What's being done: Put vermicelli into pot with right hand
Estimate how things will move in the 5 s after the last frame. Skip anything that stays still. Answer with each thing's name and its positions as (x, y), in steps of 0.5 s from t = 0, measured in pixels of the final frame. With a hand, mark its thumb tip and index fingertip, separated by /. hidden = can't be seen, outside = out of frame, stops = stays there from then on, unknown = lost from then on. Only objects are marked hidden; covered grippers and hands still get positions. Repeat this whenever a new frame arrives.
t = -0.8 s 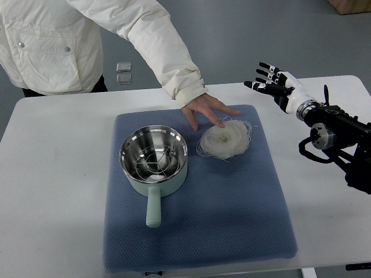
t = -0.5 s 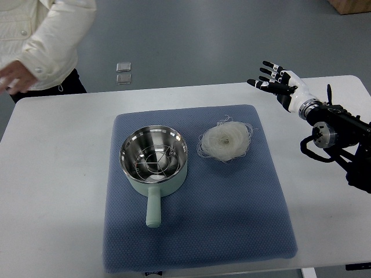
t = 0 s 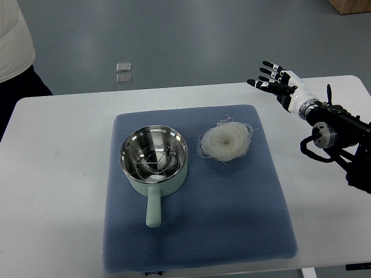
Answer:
white vermicelli bundle: (225, 141) (225, 141) (225, 141) (225, 141) (225, 141) (225, 141) (225, 141) (221, 125) (217, 110) (165, 105) (151, 131)
right robot hand: (248, 82)/(263, 63) (247, 82)/(262, 63) (247, 82)/(261, 63) (242, 80)/(256, 59) (228, 98)/(220, 59) (237, 144)/(204, 119) (234, 155)/(201, 133) (228, 138)/(202, 115) (223, 121)/(203, 97) (174, 117)/(150, 90) (163, 141)/(134, 119)

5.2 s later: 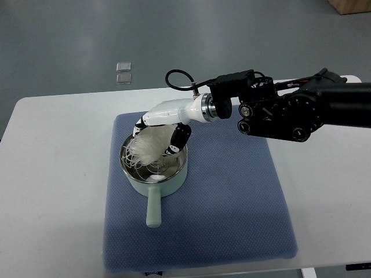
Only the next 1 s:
white vermicelli bundle: (152, 144) (149, 157) (149, 157)
right robot hand: (165, 154)/(134, 136) (178, 120)/(142, 88) (239, 63)/(252, 34)

